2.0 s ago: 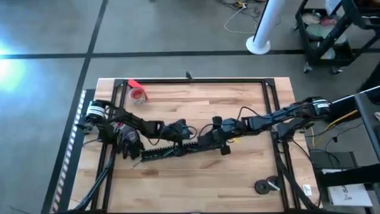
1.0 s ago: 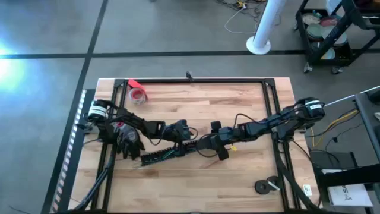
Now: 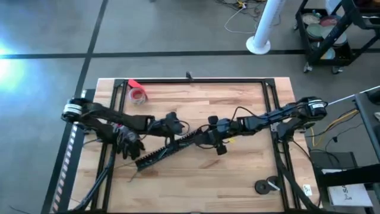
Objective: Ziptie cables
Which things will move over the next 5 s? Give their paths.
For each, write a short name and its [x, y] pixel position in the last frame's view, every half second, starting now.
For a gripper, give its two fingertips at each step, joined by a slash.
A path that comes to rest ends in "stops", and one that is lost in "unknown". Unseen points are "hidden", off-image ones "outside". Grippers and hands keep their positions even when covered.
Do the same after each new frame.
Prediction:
gray and black work gloves: [129, 140] [129, 140] [129, 140] [129, 131] [129, 129] stops
left gripper: [175, 150]/[172, 142] [183, 147]/[179, 139] [185, 146]/[180, 138] [188, 147]/[186, 139] stops
right gripper: [195, 136]/[198, 143] [194, 134]/[196, 140] [194, 133]/[195, 140] [193, 136]/[194, 142] [191, 136]/[192, 143] [190, 137]/[192, 144] [191, 137]/[193, 144] [193, 137]/[194, 143] [196, 136]/[197, 143] [200, 135]/[202, 142] [203, 130]/[206, 138]

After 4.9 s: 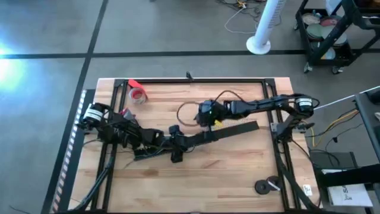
right gripper: [205, 131]/[208, 141] [195, 124]/[200, 127] stops

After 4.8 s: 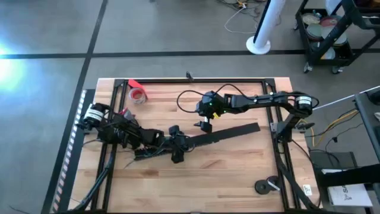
left gripper: [189, 147]/[186, 140] [188, 148]/[185, 139] [188, 148]/[184, 138] [187, 149]/[183, 137] [182, 150]/[179, 138] [179, 151]/[176, 139] [181, 149]/[178, 142] stops
right gripper: [195, 124]/[199, 127] [193, 123]/[198, 126] [192, 123]/[197, 126] [191, 122]/[196, 125] [189, 124]/[195, 127] [189, 128]/[194, 132] [195, 136]/[197, 147] [197, 138]/[199, 145] [196, 139]/[198, 146] [195, 140]/[197, 147] [194, 141]/[196, 148]

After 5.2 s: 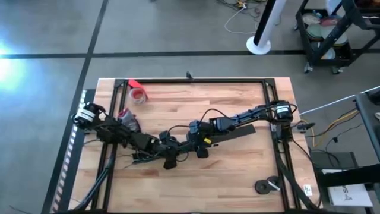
black slotted cable duct: [175, 148] [175, 149] [178, 149] [178, 149] [180, 149] [181, 149] [183, 149] [185, 149] [186, 150] [186, 149] [188, 148]
bundle of thin colored wires: [162, 153] [163, 153] [164, 153] [165, 153] [167, 154] [168, 154] [170, 155] [172, 155] [173, 156] stops

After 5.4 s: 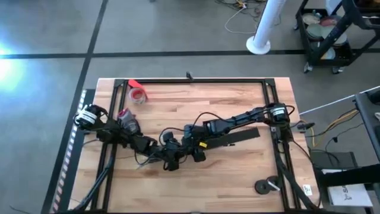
left gripper: [184, 153]/[181, 146] [182, 156]/[178, 144] [178, 156]/[175, 149] [179, 156]/[175, 149] [179, 156]/[176, 149] [180, 156]/[176, 149] [182, 154]/[179, 147] [179, 155]/[175, 148] [175, 157]/[170, 150] stops

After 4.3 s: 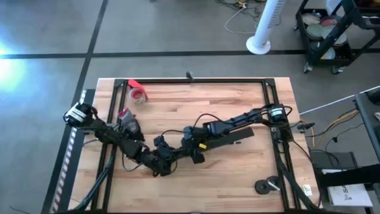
flat black duct cover: [217, 141] [217, 141] [217, 141] [216, 140] [216, 141] [215, 141] [210, 143] [209, 144] stops
left gripper: [175, 158]/[170, 150] [175, 158]/[170, 151] [175, 158]/[170, 151] [175, 157]/[171, 151] [176, 157]/[172, 150] [176, 157]/[172, 150] [176, 157]/[172, 150] [174, 158]/[170, 150] [171, 160]/[165, 151] [167, 162]/[161, 151] [165, 162]/[158, 151]
right gripper: [191, 144]/[193, 152] [191, 144]/[193, 152] [190, 145]/[193, 152] [189, 145]/[191, 152] [190, 145]/[192, 152] [188, 146]/[190, 153] [184, 147]/[186, 154] stops

